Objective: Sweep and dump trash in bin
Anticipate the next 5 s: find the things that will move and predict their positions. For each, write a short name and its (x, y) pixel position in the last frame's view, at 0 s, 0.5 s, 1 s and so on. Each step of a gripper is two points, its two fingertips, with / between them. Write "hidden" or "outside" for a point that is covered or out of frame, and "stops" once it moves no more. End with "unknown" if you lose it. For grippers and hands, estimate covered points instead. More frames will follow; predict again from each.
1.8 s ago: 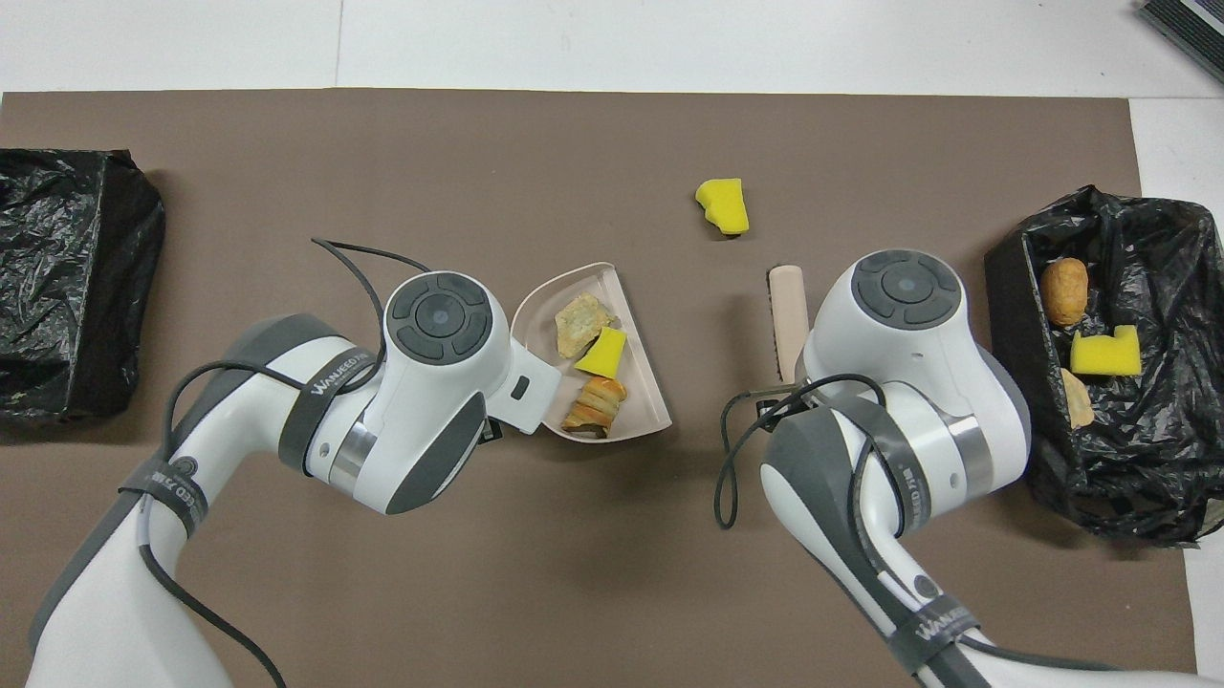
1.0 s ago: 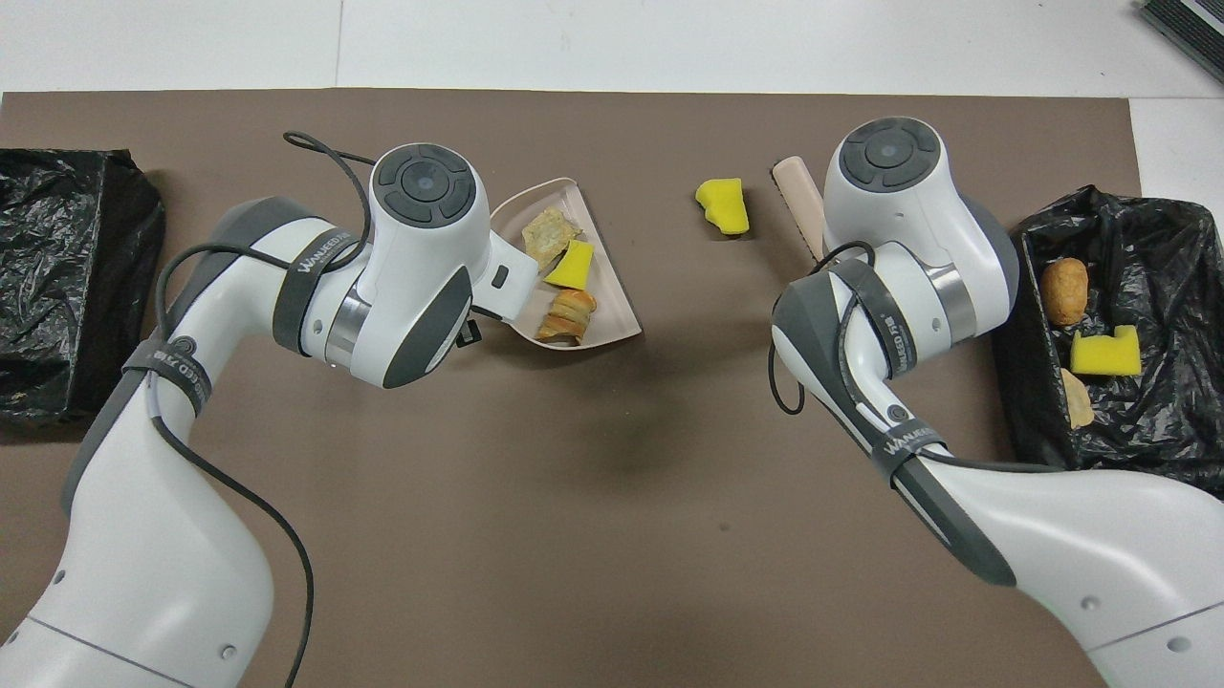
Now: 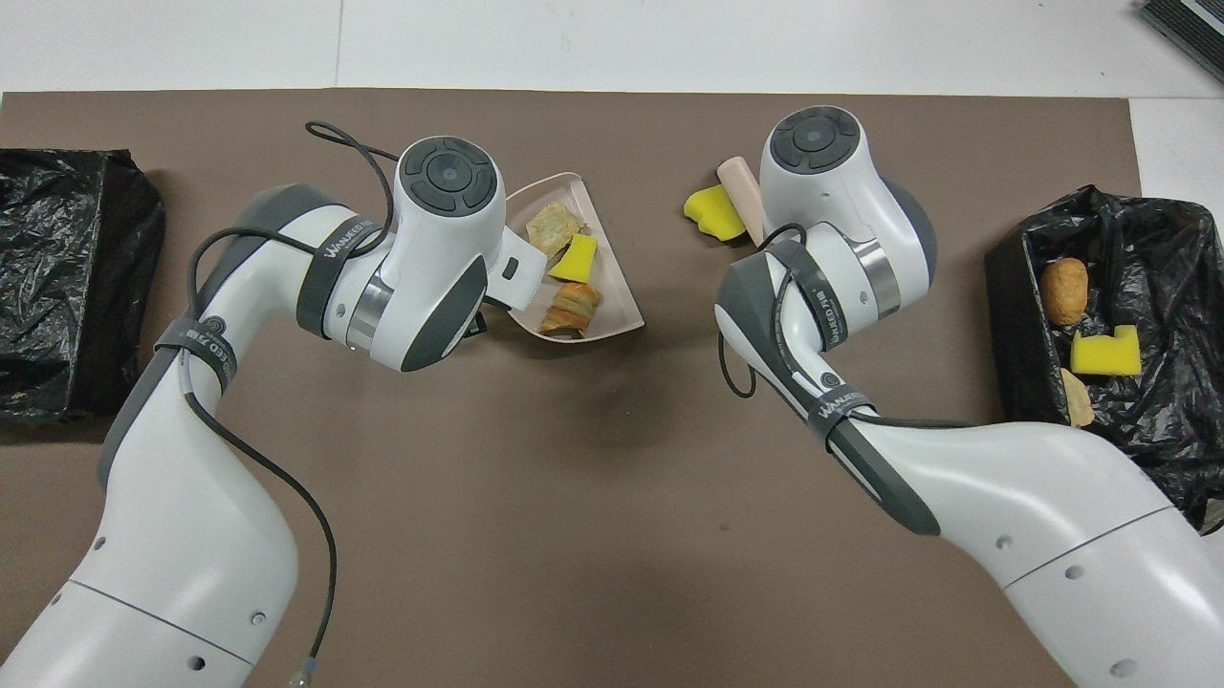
beige dustpan: (549, 268) (549, 269) (543, 269) (522, 266) (442, 251) (279, 235) (93, 241) (4, 240) (4, 237) hidden hidden
beige hand brush: (784, 273) (685, 337) (707, 341) (740, 338) (784, 347) (773, 414) (669, 517) (630, 565) stops
yellow sponge piece: (713, 212) (616, 274) (608, 285) (589, 288) (517, 277) (362, 262) (176, 265) (64, 272) (40, 275) (44, 282) (57, 288)
small yellow sponge piece: (574, 258) (572, 258) (561, 261) (540, 261) (464, 248) (304, 236) (114, 243) (10, 243) hidden hidden (13, 264)
pale bread chunk: (553, 227) (553, 229) (552, 228) (537, 223) (464, 207) (303, 191) (112, 194) (13, 189) hidden hidden (34, 338)
striped croissant piece: (570, 310) (572, 311) (562, 312) (540, 309) (464, 299) (310, 290) (125, 298) (19, 300) hidden hidden (25, 206)
robot's left gripper: (459, 308)/(451, 286) (462, 310)/(454, 288) (458, 294)/(453, 272) (443, 288)/(441, 265) (352, 263)/(351, 238) (164, 262)/(159, 235) outside outside outside outside outside
robot's right gripper: (805, 289)/(789, 298) (703, 358)/(687, 365) (697, 376)/(680, 383) (762, 366)/(745, 373) (828, 385)/(809, 390) (796, 455)/(775, 458) (676, 574)/(655, 575) (652, 614)/(632, 616) (690, 565)/(624, 566) (800, 452)/(719, 454) (938, 361)/(858, 376)

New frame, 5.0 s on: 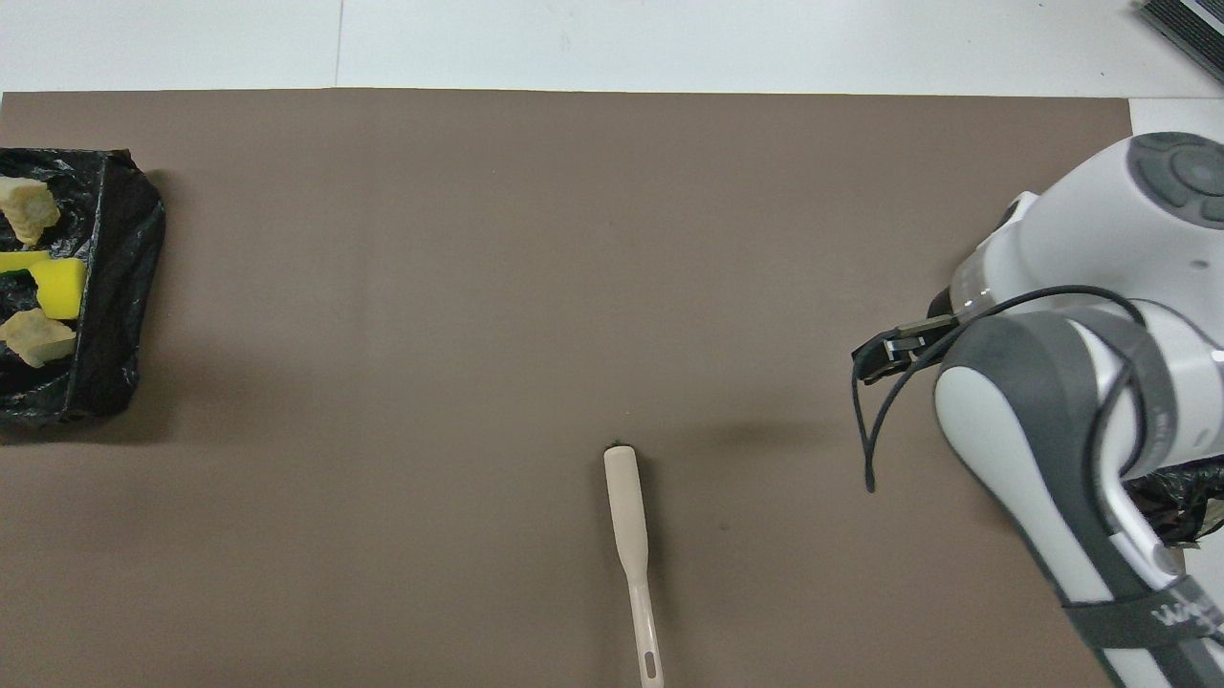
beige dustpan: hidden hidden (19, 208) (217, 207) (409, 220) (522, 244) (586, 270) (604, 277) stops
striped croissant piece: (25, 206) (72, 203) hidden (73, 203) hidden (73, 203) (73, 203) (73, 203) (73, 203) (73, 203) hidden
robot's left gripper: outside outside outside (135, 233)/(128, 206) (359, 288)/(340, 271) (509, 333)/(485, 325) (599, 358)/(575, 355) (610, 351)/(586, 350) (595, 319)/(537, 315) (421, 308)/(344, 294) (237, 319)/(149, 295)
robot's right gripper: (947, 358)/(866, 373) (1091, 318)/(1004, 328) (1162, 321)/(1067, 327) (1210, 332)/(1105, 338) outside/(1149, 334) outside/(1131, 332) outside/(1122, 338) stops

